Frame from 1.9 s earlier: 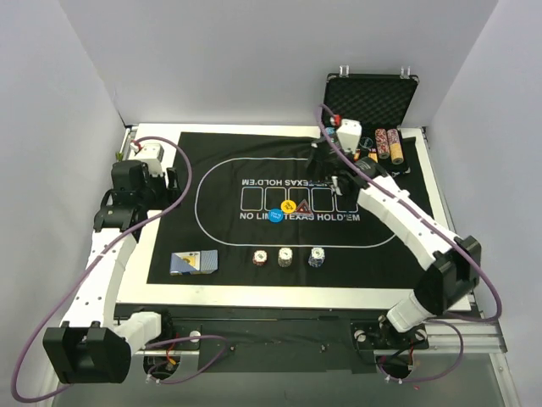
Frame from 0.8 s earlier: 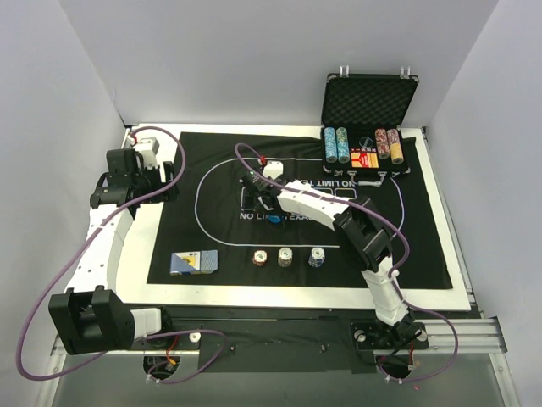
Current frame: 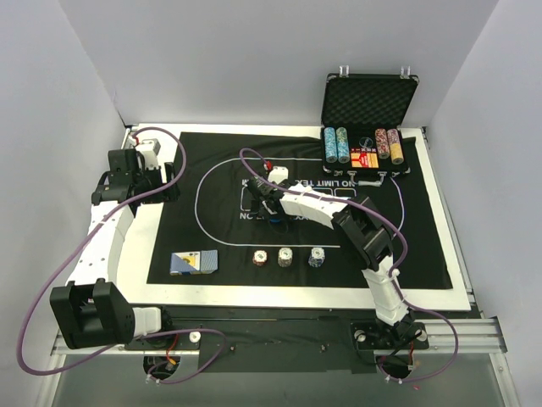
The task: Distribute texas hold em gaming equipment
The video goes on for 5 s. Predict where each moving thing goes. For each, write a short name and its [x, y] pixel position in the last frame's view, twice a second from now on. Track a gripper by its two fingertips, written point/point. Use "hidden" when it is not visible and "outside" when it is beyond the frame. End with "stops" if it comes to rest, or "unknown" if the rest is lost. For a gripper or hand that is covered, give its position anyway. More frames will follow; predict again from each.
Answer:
blue round small blind button: [274, 217] hidden hidden [267, 215] [265, 214] [267, 215] [236, 218] [202, 223] [197, 223] stops
left gripper: [158, 198]/[175, 197] [155, 199]/[173, 198] [147, 200]/[165, 198] [145, 201]/[163, 198] [146, 201]/[163, 198] stops
right gripper: [257, 213]/[275, 217] [254, 217]/[268, 220] [230, 216]/[248, 219] [248, 207]/[267, 212] [253, 209]/[271, 213] [258, 213]/[273, 214] [228, 215]/[243, 217] [196, 221]/[209, 222] [201, 220]/[219, 221] [236, 213]/[255, 215] [272, 206]/[290, 209]

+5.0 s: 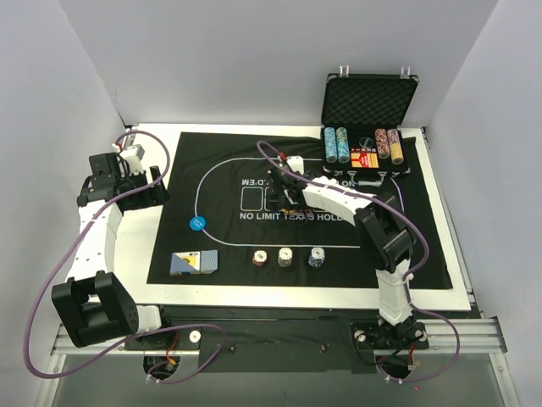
yellow round big blind button: [288, 206] [288, 206] hidden hidden [287, 210] [287, 210] [274, 201] [255, 183] [252, 172] stops
right gripper: [274, 205]/[293, 209] [274, 207]/[293, 209] [276, 207]/[294, 209] [279, 209]/[295, 211] [280, 209]/[295, 210] [280, 209]/[295, 210] [267, 199]/[281, 200] [248, 182]/[263, 182] [245, 170]/[260, 171] [271, 185]/[288, 188] [290, 206]/[307, 209]

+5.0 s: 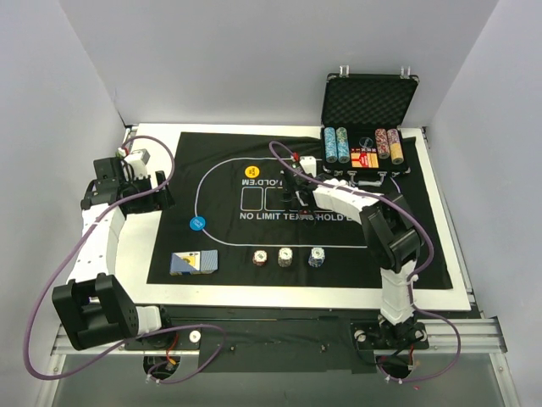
red and black triangular marker: [307, 210] [328, 222] [339, 228] [341, 230] [344, 230] [352, 234] [360, 242] [361, 242] hidden hidden hidden
right gripper: [291, 208]/[308, 210] [318, 219]/[333, 222] [329, 223]/[344, 226] [329, 221]/[345, 226] [334, 226]/[348, 229] [344, 232]/[358, 234] [358, 239]/[370, 242] [296, 206]/[313, 210] [246, 238]/[263, 241] [246, 246]/[265, 246] [251, 256]/[268, 254]

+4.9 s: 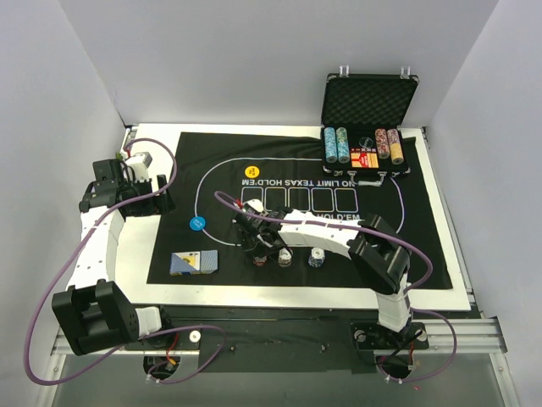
red and white poker chips: [260, 256] [260, 256] [260, 256] [260, 256] [258, 254] [245, 238] [224, 230] [216, 229] stops
right gripper: [251, 255]/[268, 254] [252, 258]/[268, 255] [253, 258]/[268, 255] [253, 258]/[268, 255] [251, 255]/[265, 252] [238, 240]/[251, 237] [217, 231]/[231, 228] [210, 230]/[223, 226] [210, 226]/[226, 223] [243, 243]/[259, 238] [253, 257]/[268, 252]

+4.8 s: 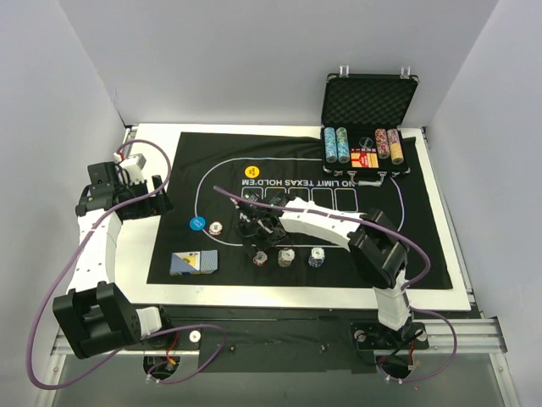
red and white poker chips: [260, 258] [261, 258] [262, 257] [263, 257] [263, 256] [263, 256] [263, 256] [263, 257] [263, 255] [265, 229] [270, 181]
right gripper: [252, 256]/[268, 251] [253, 258]/[268, 253] [255, 259]/[269, 254] [256, 259]/[269, 254] [256, 259]/[269, 253] [256, 258]/[269, 253] [256, 258]/[269, 253] [257, 259]/[270, 254] [257, 258]/[270, 253] [259, 231]/[272, 227] [264, 182]/[277, 179]

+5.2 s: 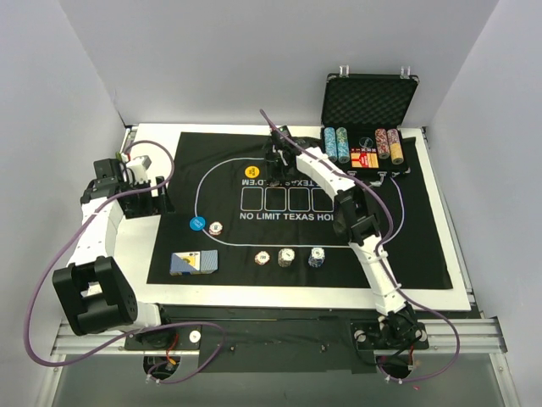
red and white poker chips: [262, 258] [262, 258] [262, 258] [262, 258] [262, 258] [263, 258] [266, 248] [316, 216] [334, 234] [340, 242] [339, 242]
right gripper: [268, 182]/[280, 180] [264, 178]/[280, 176] [253, 213]/[269, 209] [256, 263]/[272, 256] [255, 262]/[270, 256] [257, 260]/[271, 255] [260, 250]/[273, 245] [309, 216]/[322, 214] [328, 233]/[341, 232] [327, 233]/[342, 233] [311, 215]/[329, 215]

